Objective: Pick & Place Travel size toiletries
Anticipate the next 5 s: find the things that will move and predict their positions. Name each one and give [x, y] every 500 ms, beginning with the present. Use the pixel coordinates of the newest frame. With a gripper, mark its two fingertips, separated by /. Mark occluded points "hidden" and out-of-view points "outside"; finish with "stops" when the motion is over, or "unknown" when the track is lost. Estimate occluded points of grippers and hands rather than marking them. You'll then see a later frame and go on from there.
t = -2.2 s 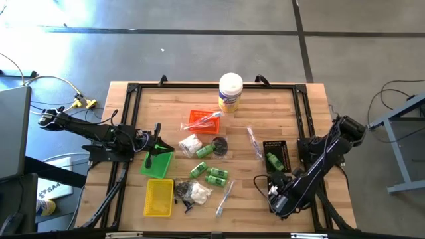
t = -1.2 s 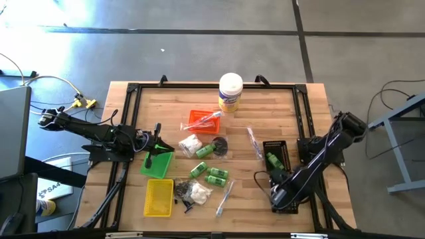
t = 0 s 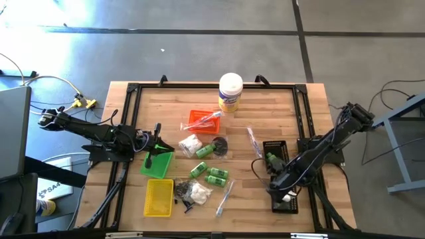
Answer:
robot's right gripper: [281, 182]/[282, 181] [288, 190]/[288, 190] [295, 193]/[295, 193] [290, 195]/[290, 195] [274, 185]/[274, 185] [241, 165]/[241, 165] [224, 149]/[224, 149] [218, 136]/[218, 136] [217, 133]/[217, 133] [217, 133]/[217, 133] [221, 134]/[221, 134]

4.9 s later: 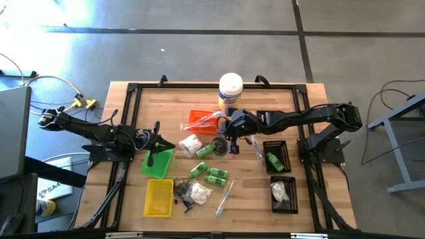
toothbrush in clear wrapper: [254, 143] [254, 143] [254, 143] [254, 143] [254, 143] [254, 143] [254, 143] [255, 143] [254, 143] [249, 142] [243, 141]
robot's right gripper: [218, 134]/[218, 134] [229, 132]/[229, 132] [236, 126]/[238, 124] [235, 128]/[243, 120] [244, 130]/[252, 124] [253, 134]/[261, 128] [252, 138]/[257, 133] [252, 137]/[254, 135] [251, 136]/[253, 135] [242, 133]/[244, 131] [235, 135]/[237, 133]

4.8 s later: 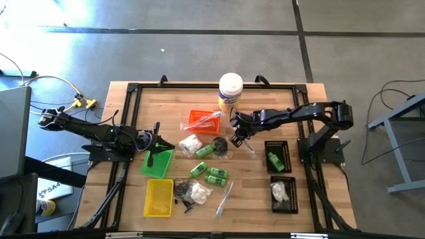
toothbrush in clear wrapper: [246, 142] [240, 140] [235, 138] [231, 135] [227, 132] [226, 131] [224, 131] [216, 132] [211, 131] stops
robot's left gripper: [175, 147]/[175, 148] [175, 147]/[175, 148] [175, 147]/[175, 148] [175, 147]/[175, 148] [175, 147]/[175, 147] [176, 139]/[175, 146] [177, 136]/[176, 147] [183, 137]/[184, 147] [184, 134]/[185, 144] [191, 128]/[192, 137] [208, 129]/[209, 138]
robot's right gripper: [237, 134]/[239, 133] [232, 135]/[234, 134] [227, 133]/[229, 131] [225, 128]/[226, 126] [220, 125]/[221, 122] [220, 125]/[220, 123] [217, 124]/[218, 122] [210, 122]/[211, 120] [207, 118]/[208, 115] [206, 123]/[206, 120] [206, 123]/[206, 120]

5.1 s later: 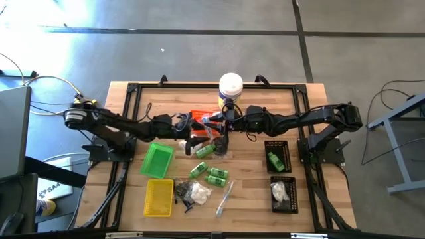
toothbrush in clear wrapper: [209, 131] [209, 131] [209, 130] [209, 130] [208, 126] stops
robot's left gripper: [211, 130]/[211, 139] [214, 130]/[214, 137] [214, 131]/[214, 132] [214, 131]/[214, 133] [214, 132]/[214, 133] [211, 123]/[211, 124] [205, 115]/[205, 116] [201, 114]/[201, 116] [201, 112]/[201, 118] [202, 111]/[202, 118] [202, 108]/[203, 115]
robot's right gripper: [206, 123]/[206, 120] [206, 123]/[206, 120] [206, 123]/[206, 120] [206, 124]/[206, 121] [207, 127]/[209, 117] [223, 123]/[226, 108] [223, 124]/[226, 111] [224, 120]/[227, 106] stops

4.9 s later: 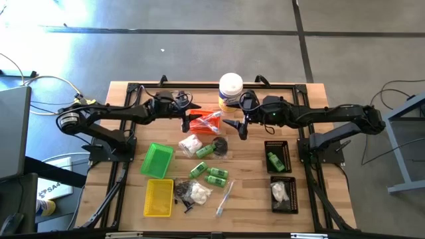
robot's left gripper: [201, 108]/[203, 115] [204, 122]/[204, 128] [206, 140]/[205, 147] [201, 134]/[201, 142] [197, 134]/[196, 142] [196, 134]/[196, 142] [196, 135]/[196, 143] [196, 135]/[196, 143] [195, 136]/[194, 144] stops
robot's right gripper: [224, 120]/[227, 106] [224, 120]/[227, 106] [224, 121]/[228, 108] [226, 130]/[228, 116] [228, 135]/[230, 122] [228, 137]/[230, 123] [222, 139]/[224, 128] [223, 138]/[225, 130] [228, 139]/[229, 132] [228, 138]/[230, 132] [227, 129]/[228, 126]

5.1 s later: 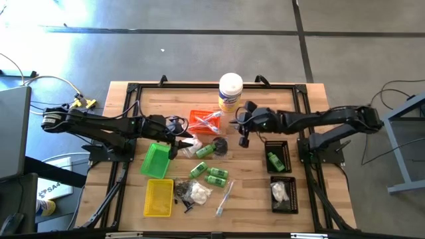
bag of white cotton balls: [191, 145] [191, 145] [191, 145] [191, 145] [191, 145] [191, 145] hidden hidden hidden [191, 143] [184, 137]
robot's left gripper: [194, 137]/[193, 145] [194, 137]/[195, 143] [192, 139]/[195, 144] [192, 141]/[195, 147] [189, 143]/[193, 149] [189, 146]/[193, 152] [188, 147]/[192, 153] [189, 150]/[192, 155] [191, 153]/[192, 154] [190, 149]/[190, 149] [179, 147]/[179, 147]
robot's right gripper: [229, 125]/[230, 123] [243, 117]/[243, 117] [249, 112]/[249, 112] stops

